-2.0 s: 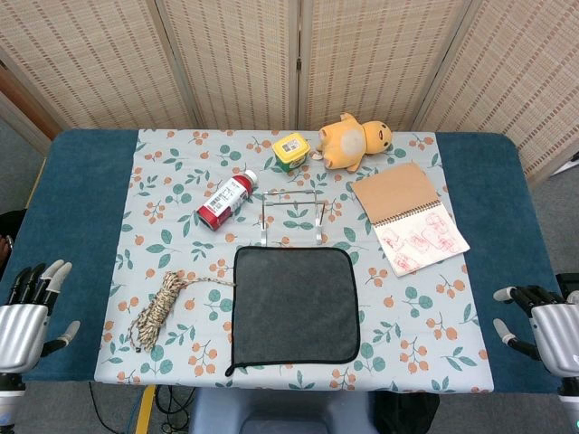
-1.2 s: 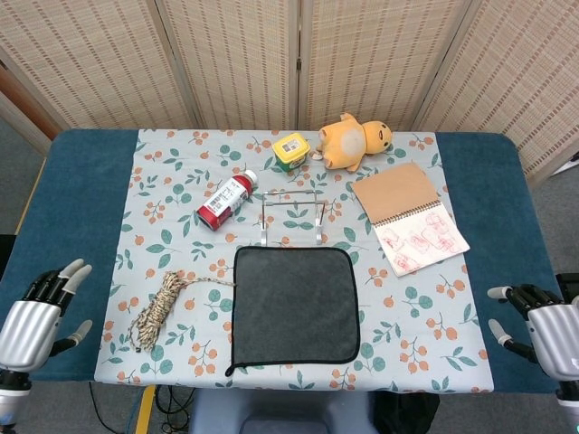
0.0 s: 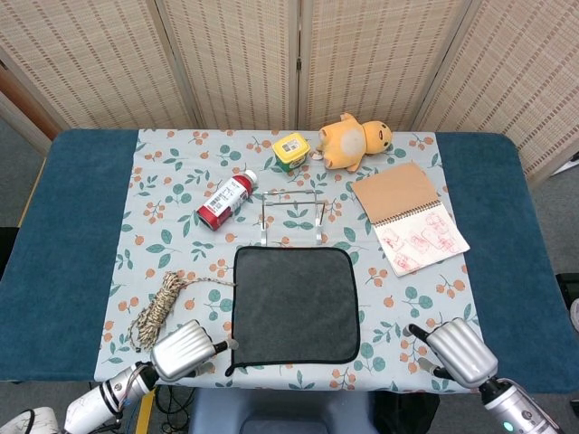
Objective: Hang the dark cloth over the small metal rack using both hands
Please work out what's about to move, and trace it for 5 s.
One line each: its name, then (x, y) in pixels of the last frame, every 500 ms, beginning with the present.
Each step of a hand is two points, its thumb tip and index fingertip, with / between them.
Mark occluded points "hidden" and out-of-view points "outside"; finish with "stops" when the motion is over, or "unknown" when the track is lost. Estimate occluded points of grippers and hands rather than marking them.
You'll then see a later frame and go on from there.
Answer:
left robot hand: (212, 366)/(235, 345) (232, 364)/(253, 351) (243, 362)/(260, 352) (250, 359)/(265, 351) (254, 356)/(264, 351) (256, 354)/(261, 351) (256, 354)/(261, 351) (256, 353)/(261, 350) (255, 352)/(260, 350) (253, 349)/(258, 348) (256, 331)/(262, 327)
right robot hand: (421, 362)/(405, 332) (413, 364)/(395, 334) (413, 366)/(392, 336) (415, 365)/(396, 335) (410, 363)/(394, 333) (400, 359)/(385, 333) (375, 360)/(359, 335) (361, 357)/(344, 337) (353, 355)/(338, 338) (346, 351)/(336, 339) (341, 336)/(335, 324)

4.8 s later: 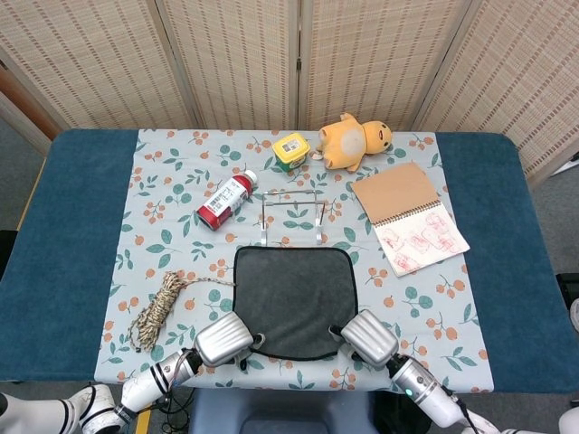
dark grey cloth with blue underside: (295, 302) (295, 288) (294, 268) (293, 247) (292, 224) (289, 212) (286, 207) (286, 204) (282, 199) (289, 218) (291, 223)
left robot hand: (252, 346)/(258, 344) (260, 313)/(266, 307) (266, 268)/(272, 261) (269, 224)/(274, 216) (260, 188)/(263, 181) (248, 169)/(251, 162) (243, 163)/(246, 154) (243, 162)/(245, 154) (234, 156)/(236, 148) (228, 175)/(237, 126) (206, 190)/(212, 133)
right robot hand: (344, 348)/(336, 337) (338, 321)/(334, 308) (340, 280)/(336, 269) (341, 241)/(339, 231) (340, 211)/(339, 203) (331, 193)/(330, 185) (329, 180)/(329, 172) (331, 174)/(330, 166) (327, 170)/(325, 162) (333, 183)/(328, 131) (358, 202)/(353, 153)

